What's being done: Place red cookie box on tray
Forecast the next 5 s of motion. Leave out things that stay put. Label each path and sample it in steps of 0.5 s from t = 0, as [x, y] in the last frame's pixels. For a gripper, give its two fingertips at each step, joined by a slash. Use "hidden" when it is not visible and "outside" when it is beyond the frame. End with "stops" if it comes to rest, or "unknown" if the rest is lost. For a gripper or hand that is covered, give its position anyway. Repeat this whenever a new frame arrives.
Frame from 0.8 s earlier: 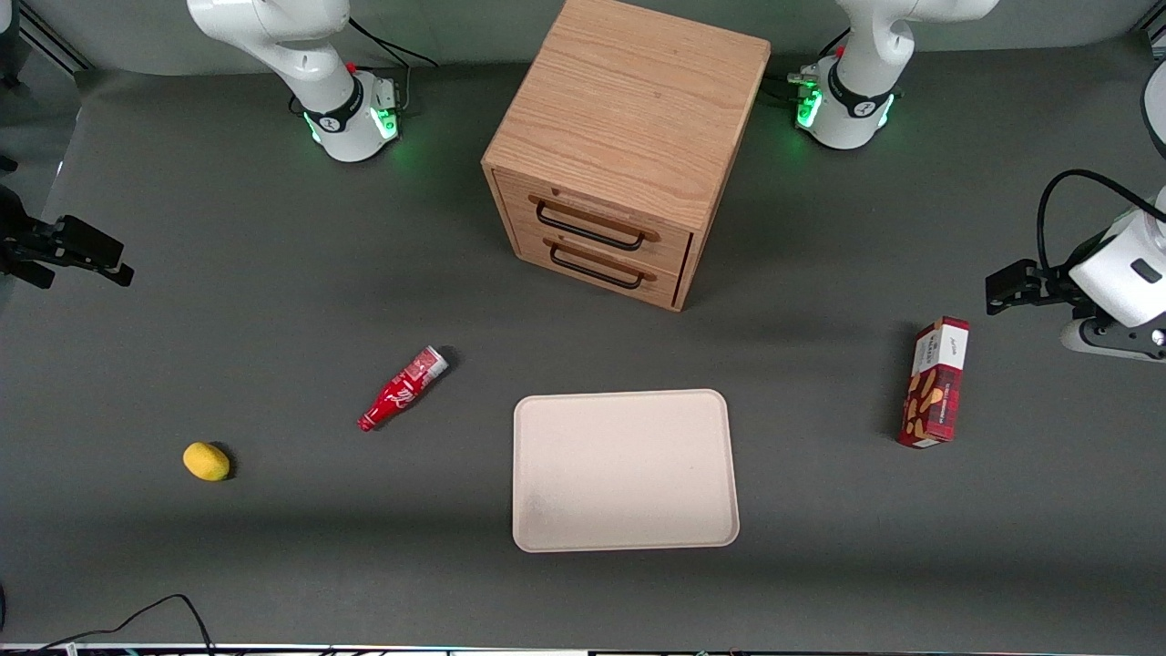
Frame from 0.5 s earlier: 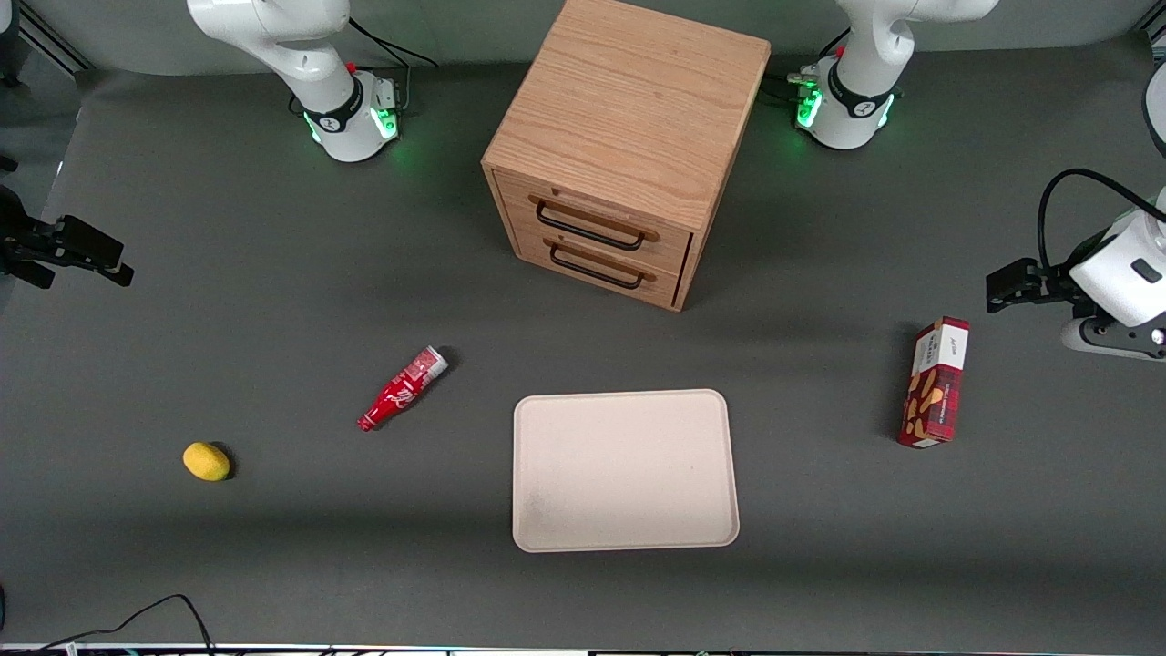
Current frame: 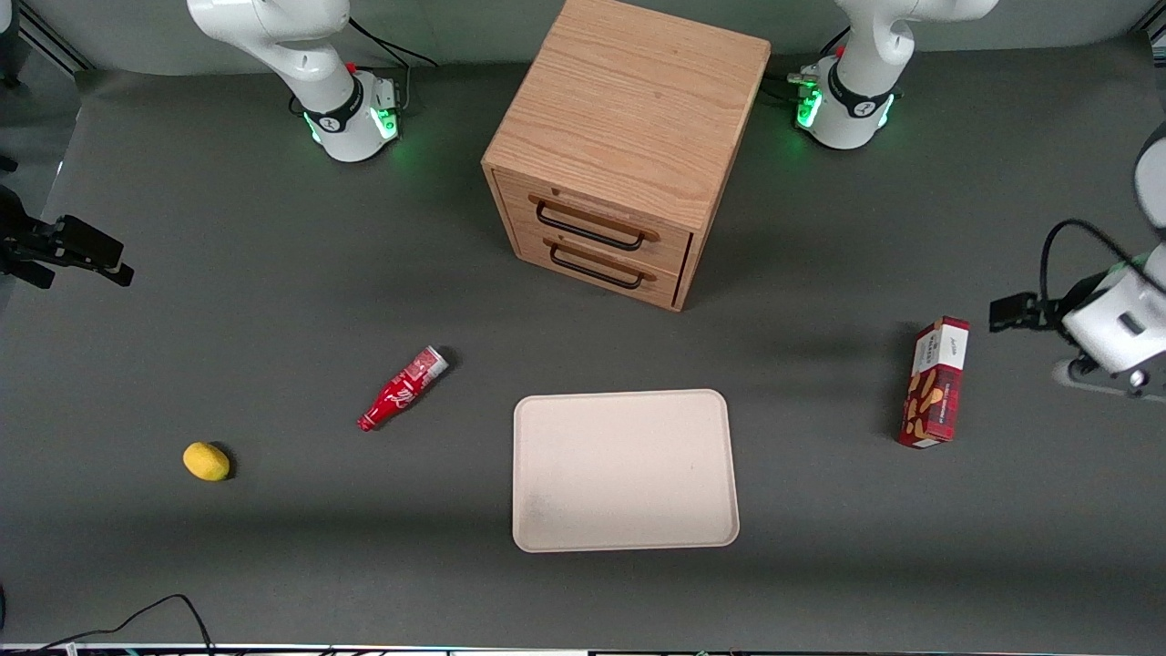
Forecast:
red cookie box: [935, 383] [935, 383] [935, 383] [935, 383] [934, 383] [942, 375] [980, 345] [1042, 284] [945, 310] [827, 362] [730, 430]
gripper: [992, 329]/[1065, 340] [945, 379]/[1005, 399] [918, 381]/[971, 401] [910, 383]/[960, 402] [921, 389]/[946, 399] [928, 391]/[944, 397] [973, 356]/[991, 363] [1039, 297]/[1062, 306] [998, 308]/[1021, 315] [805, 382]/[827, 386] [711, 449]/[729, 450]

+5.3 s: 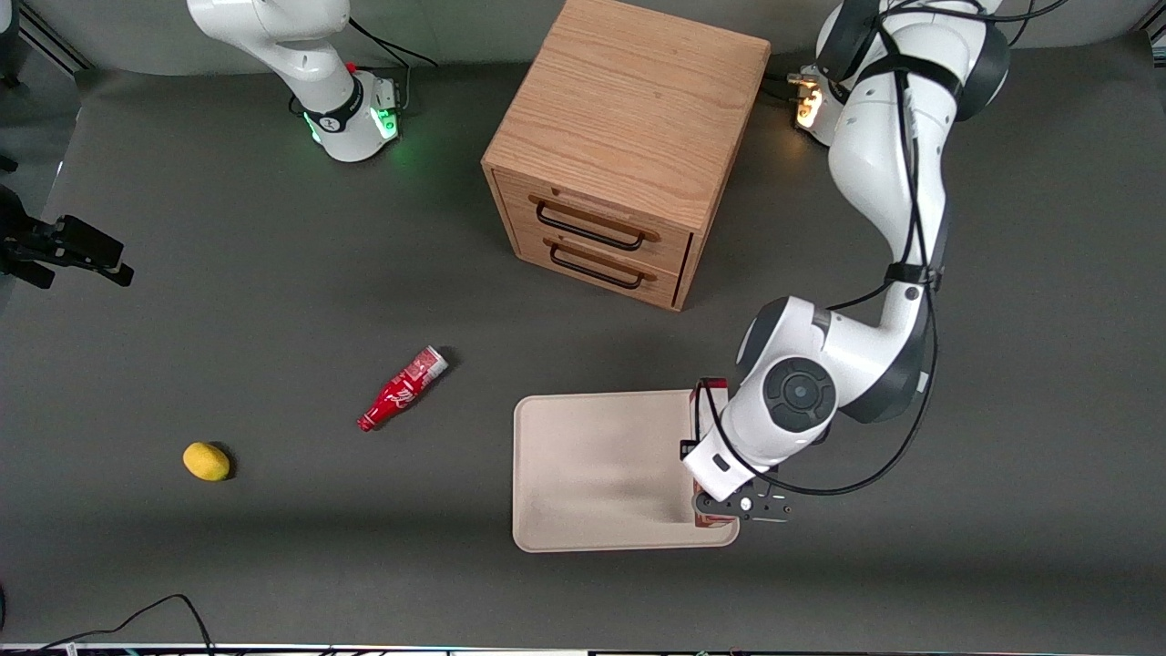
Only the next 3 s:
gripper: [704, 466]/[722, 468] [702, 476]/[720, 477] [692, 481]/[724, 484] [680, 475]/[734, 478] [727, 422]/[791, 429] [857, 382]/[932, 395] [986, 326]/[1064, 337]

